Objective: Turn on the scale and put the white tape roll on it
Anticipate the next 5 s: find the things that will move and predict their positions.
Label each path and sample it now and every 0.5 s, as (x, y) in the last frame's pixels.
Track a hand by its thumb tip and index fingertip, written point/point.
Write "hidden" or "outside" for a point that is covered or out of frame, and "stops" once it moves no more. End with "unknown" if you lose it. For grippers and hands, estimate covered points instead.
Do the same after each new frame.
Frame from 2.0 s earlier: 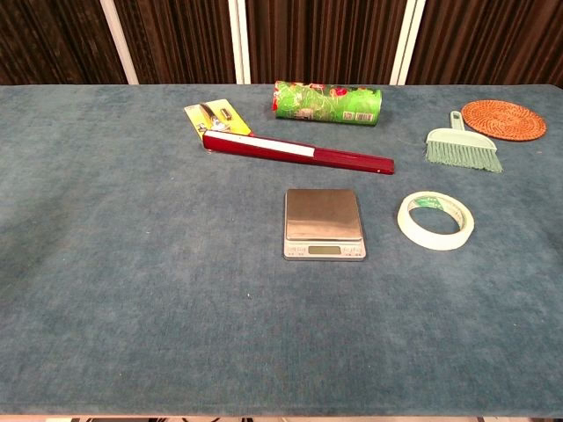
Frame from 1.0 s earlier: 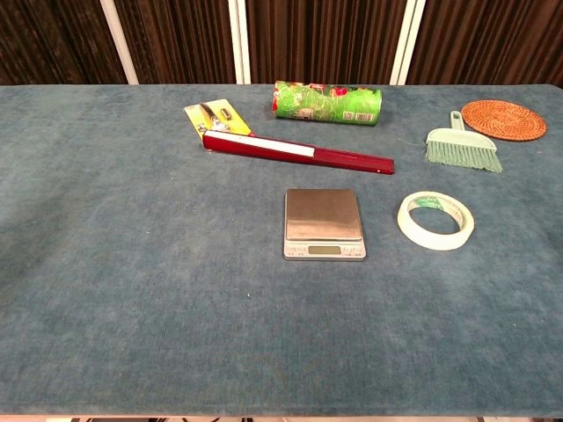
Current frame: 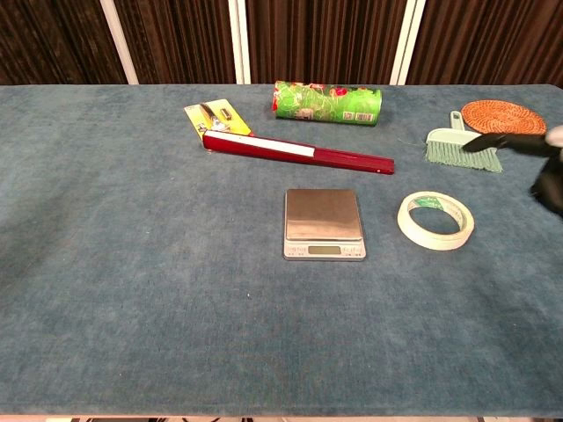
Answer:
right robot hand: (560, 212)/(464, 149) (457, 265)/(362, 200) (401, 283)/(316, 221) (369, 290)/(293, 233) (362, 295)/(292, 241) (359, 298)/(291, 246) (358, 299)/(291, 246) (358, 300)/(291, 247) (356, 303)/(289, 249) (359, 306)/(289, 250) (355, 295)/(288, 239)

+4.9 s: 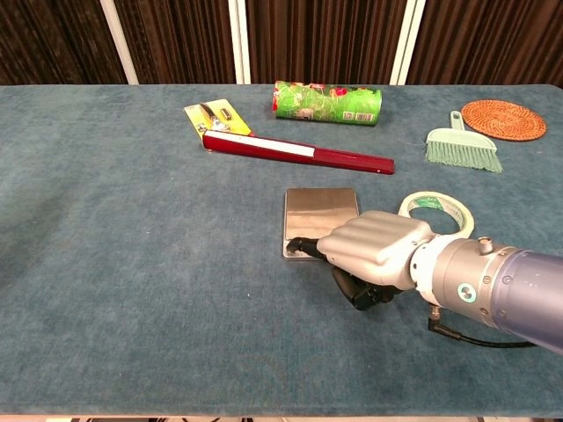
white tape roll: (435, 221) hidden (435, 221) (435, 221) (435, 221) (435, 221) (428, 219) (378, 197) (334, 196) (321, 205) (324, 208)
right robot hand: (357, 305)/(289, 250) (347, 256)/(282, 196) (374, 212)/(334, 148) (426, 221)/(388, 162) (443, 237)/(403, 179) (448, 245)/(409, 187) (440, 243)/(403, 183) (390, 220)/(352, 159) (346, 219)/(307, 158) (334, 228)/(294, 168) (341, 223)/(298, 164)

